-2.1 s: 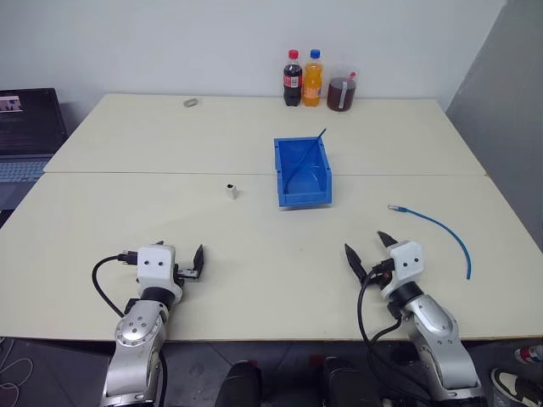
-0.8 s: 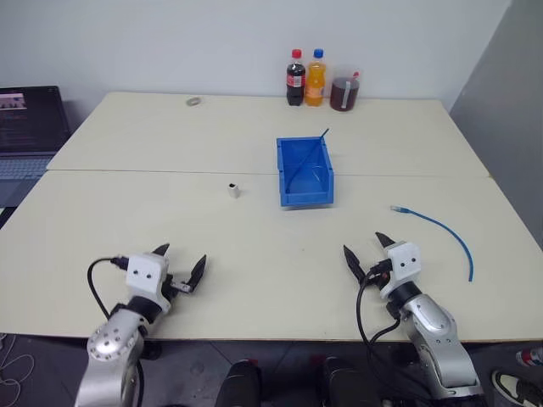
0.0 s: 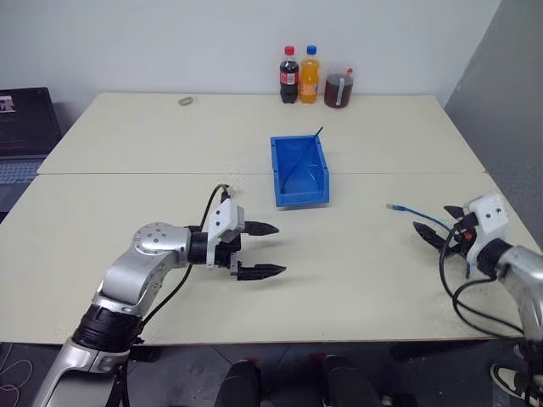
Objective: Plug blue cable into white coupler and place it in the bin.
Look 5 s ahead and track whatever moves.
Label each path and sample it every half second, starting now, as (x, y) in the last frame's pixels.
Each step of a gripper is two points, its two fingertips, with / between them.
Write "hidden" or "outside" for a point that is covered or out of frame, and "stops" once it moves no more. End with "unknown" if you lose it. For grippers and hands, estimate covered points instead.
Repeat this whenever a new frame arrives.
blue network cable: (444, 227) (444, 227) (431, 232) (400, 238) (299, 249) (300, 249) (300, 251) (300, 252) (323, 228) (348, 204) (359, 194)
left gripper: (279, 231)/(287, 269) (289, 233)/(296, 272) (274, 234)/(283, 270) (246, 237)/(258, 271) (197, 257)/(213, 286) (214, 251)/(229, 278) (233, 254)/(242, 270) (252, 256)/(255, 263) (265, 238)/(267, 244) (278, 220)/(280, 226) (284, 213)/(285, 221)
right gripper: (412, 221)/(444, 207) (430, 228)/(450, 217) (420, 231)/(429, 225) (389, 235)/(392, 232) (293, 250)/(295, 243) (308, 266)/(307, 237) (313, 267)/(316, 237) (318, 269)/(324, 238) (309, 263)/(319, 236) (298, 252)/(309, 232) (290, 230)/(298, 214)

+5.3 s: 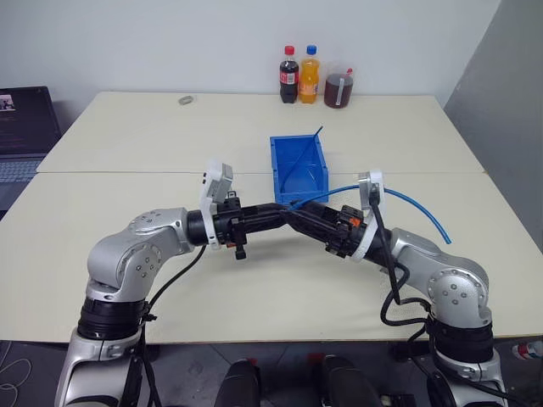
blue network cable: (367, 188) (363, 192) (362, 194) (367, 195) (369, 195) (369, 194) (367, 196) (363, 203) (359, 209) (334, 218) (322, 221)
white coupler: hidden (232, 192) (232, 192) (232, 192) (231, 191) (228, 191) (232, 202) (246, 229) (261, 257) (266, 268) (266, 268)
left gripper: (288, 208)/(288, 217) (284, 211)/(287, 223) (272, 212)/(280, 226) (222, 209)/(245, 222) (203, 200)/(233, 210) (216, 190)/(244, 198) (230, 199)/(252, 205) (251, 229)/(264, 237) (272, 258)/(276, 269) (282, 270)/(282, 282) (281, 270)/(282, 282)
right gripper: (284, 215)/(291, 203) (282, 217)/(285, 209) (281, 218)/(284, 212) (287, 218)/(290, 213) (289, 217)/(292, 212) (289, 216)/(292, 211) (289, 220)/(291, 215) (287, 233)/(289, 226) (286, 245)/(287, 238) (269, 259)/(271, 250) (262, 262)/(264, 254)

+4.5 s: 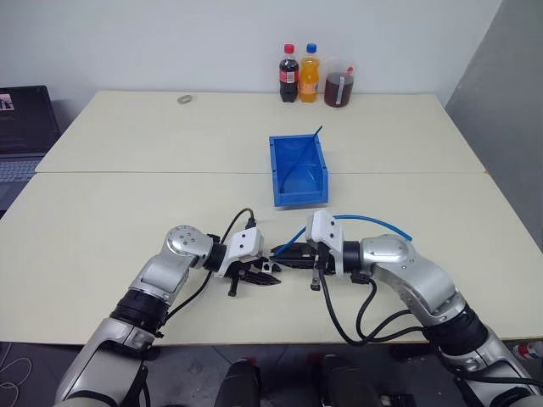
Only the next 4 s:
blue network cable: (334, 218) (322, 221) (315, 220) (309, 218) (305, 221) (310, 226) (351, 178) (338, 127) (316, 142)
white coupler: (266, 268) (266, 268) (266, 269) (266, 269) (264, 272) (266, 273) (279, 228) (285, 172) (291, 180)
left gripper: (282, 270)/(282, 282) (281, 270)/(282, 282) (281, 270)/(281, 282) (280, 270)/(280, 283) (279, 273)/(279, 285) (276, 266)/(276, 289) (241, 226)/(254, 257) (234, 170)/(259, 194) (219, 168)/(245, 192)
right gripper: (269, 259)/(271, 250) (262, 262)/(264, 254) (261, 264)/(262, 257) (260, 265)/(262, 258) (258, 268)/(260, 261) (260, 270)/(262, 264) (283, 219)/(285, 211) (292, 145)/(300, 138) (328, 182)/(337, 160)

